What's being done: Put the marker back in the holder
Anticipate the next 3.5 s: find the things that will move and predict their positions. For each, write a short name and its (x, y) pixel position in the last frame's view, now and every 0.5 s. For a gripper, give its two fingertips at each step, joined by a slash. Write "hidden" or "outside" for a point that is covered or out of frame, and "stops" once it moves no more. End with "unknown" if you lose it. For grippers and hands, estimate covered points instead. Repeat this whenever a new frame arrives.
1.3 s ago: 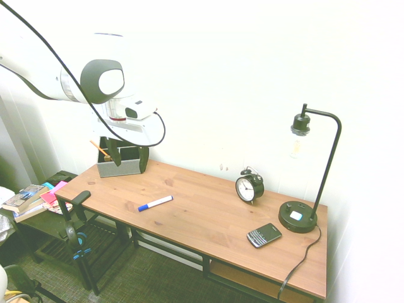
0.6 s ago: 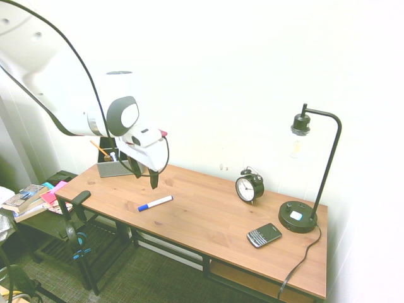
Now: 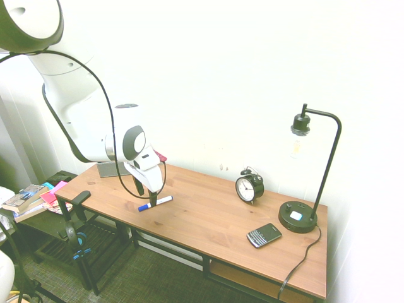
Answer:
white marker with blue cap: (155, 203) (155, 203) (154, 202) (151, 195) (134, 166) (120, 145) (118, 150) (123, 159)
gripper: (153, 204)/(143, 193) (154, 207)/(144, 196) (153, 205)/(146, 197) (150, 201)/(149, 200) (125, 155)/(124, 154) (117, 146)/(116, 144) (115, 152)/(115, 151) (118, 155)/(117, 153)

